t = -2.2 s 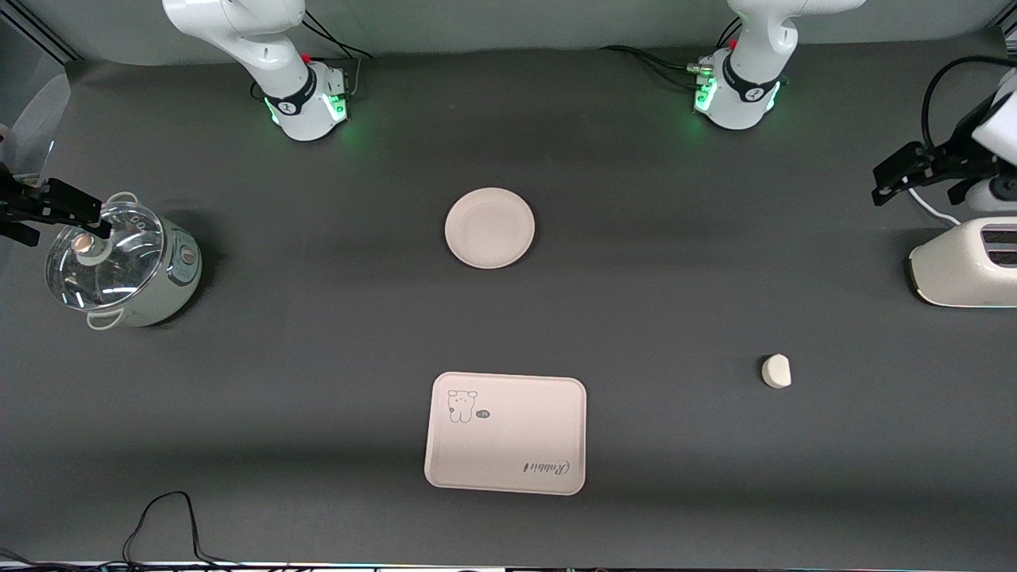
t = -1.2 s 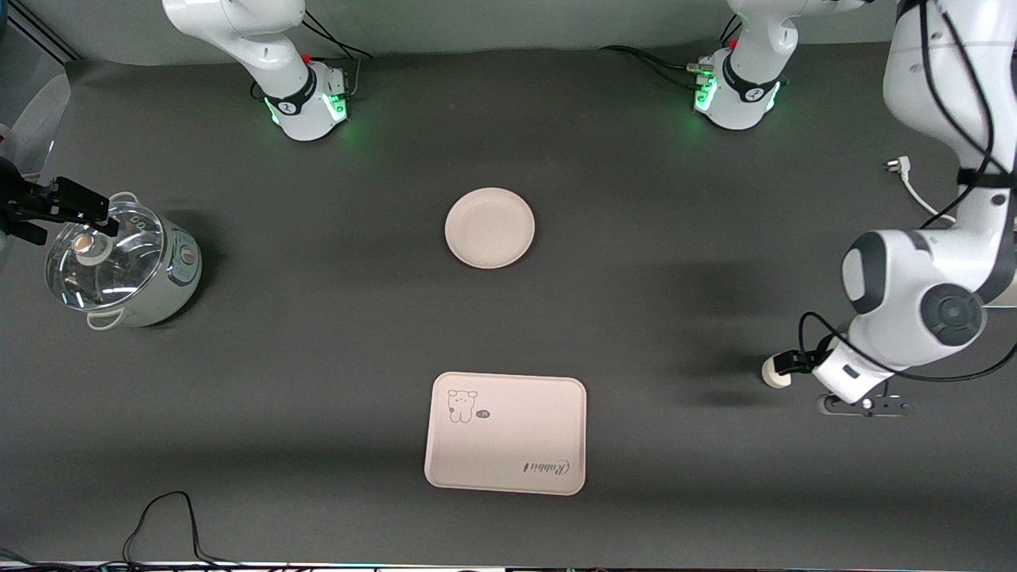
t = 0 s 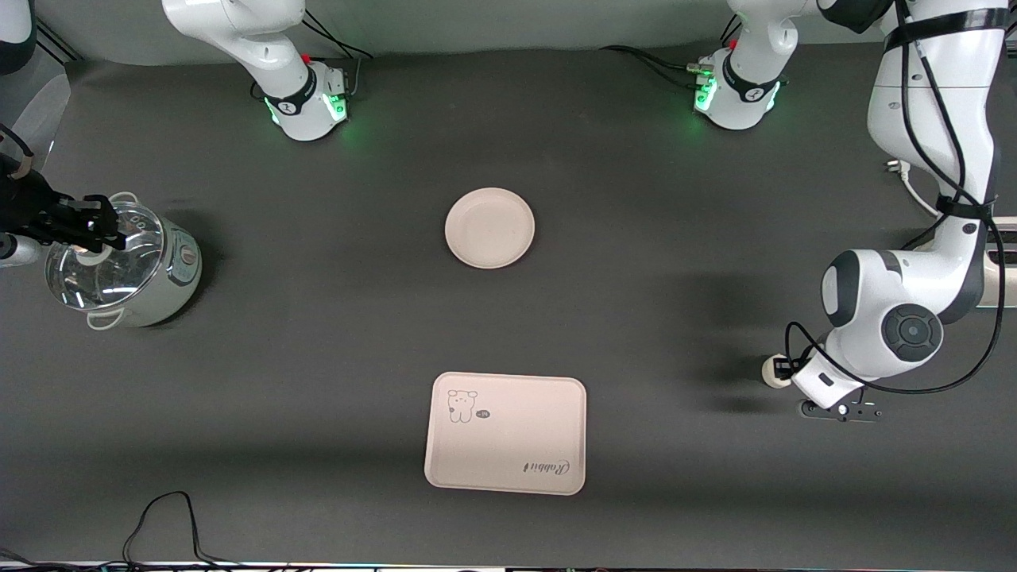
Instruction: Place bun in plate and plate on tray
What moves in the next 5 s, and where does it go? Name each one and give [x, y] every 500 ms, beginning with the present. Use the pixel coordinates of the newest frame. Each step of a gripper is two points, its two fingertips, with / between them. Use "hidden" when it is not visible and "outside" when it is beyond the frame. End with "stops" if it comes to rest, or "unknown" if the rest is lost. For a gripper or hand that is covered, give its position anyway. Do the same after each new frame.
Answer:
white bun: [775, 370] hidden hidden hidden hidden hidden hidden hidden hidden [483, 238] [483, 238]
robot's left gripper: [783, 377]/[804, 378] [760, 378]/[804, 381] [772, 380]/[785, 381] [760, 369]/[765, 369] [633, 268]/[639, 266] [537, 232]/[541, 231] [510, 239]/[515, 238] [490, 225]/[521, 218] [480, 219]/[520, 209] [478, 222]/[518, 212] [579, 249]/[631, 231]
robot's right gripper: [100, 247]/[124, 243] [98, 247]/[134, 242] [80, 248]/[144, 239] [87, 252]/[150, 243] [135, 268]/[194, 257] [213, 286]/[262, 277] [240, 285]/[285, 278] [265, 275]/[306, 269] [272, 274]/[313, 268] [281, 274]/[320, 269] [344, 269]/[379, 264]

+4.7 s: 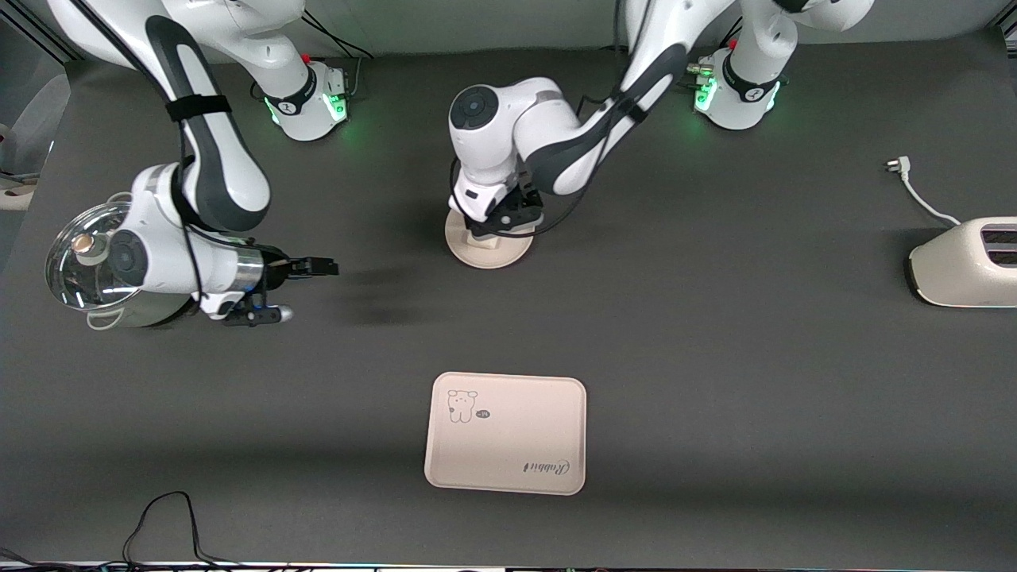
white bun: [483, 238] [483, 238] [483, 238] [484, 239] [486, 251] [475, 310] [463, 370] [465, 426] [483, 460] [487, 457] [489, 454]
round white plate: [489, 227] [489, 227] [489, 227] [491, 228] [493, 239] [483, 296] [473, 352] [476, 409] [496, 448] stops
robot's left gripper: [485, 229]/[526, 217] [666, 252]/[724, 233] [826, 256]/[893, 239] [913, 256]/[983, 243] [879, 255]/[946, 245] [879, 238]/[948, 233] stops
robot's right gripper: [297, 273]/[334, 269] [360, 263]/[395, 260] [412, 245]/[448, 242] [439, 237]/[464, 235] [454, 231]/[459, 231] [433, 263]/[436, 263] [392, 318]/[395, 318] [428, 410]/[430, 410] [456, 426]/[458, 427] [457, 424]/[460, 425] [448, 418]/[472, 429]

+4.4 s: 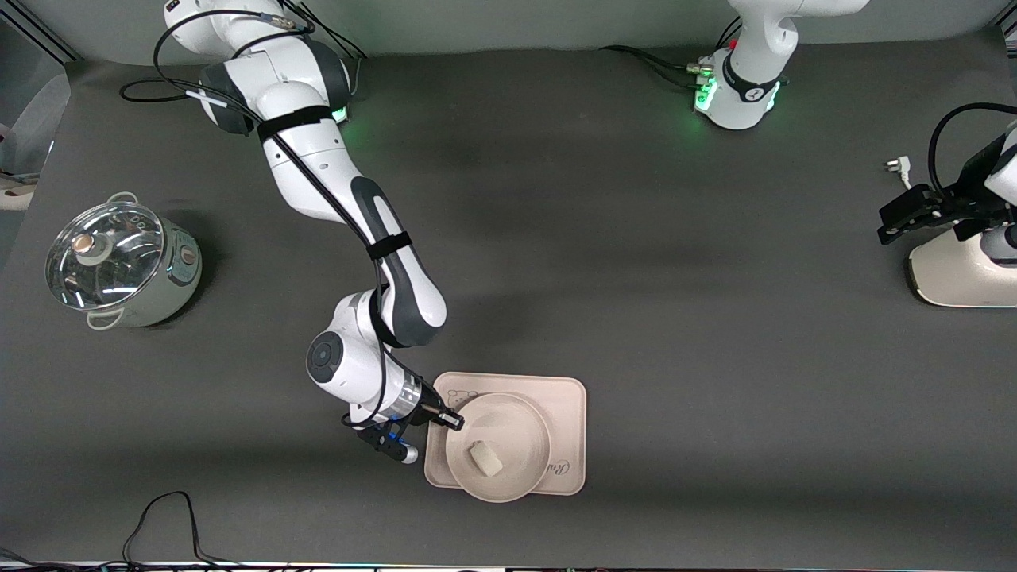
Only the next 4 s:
robot's right gripper: [457, 424]/[459, 425] [454, 418]/[472, 426] [407, 412]/[446, 425] [320, 391]/[369, 393] [209, 335]/[263, 334] [139, 296]/[197, 295] [131, 248]/[187, 244] [135, 248]/[190, 244] [119, 249]/[175, 247]

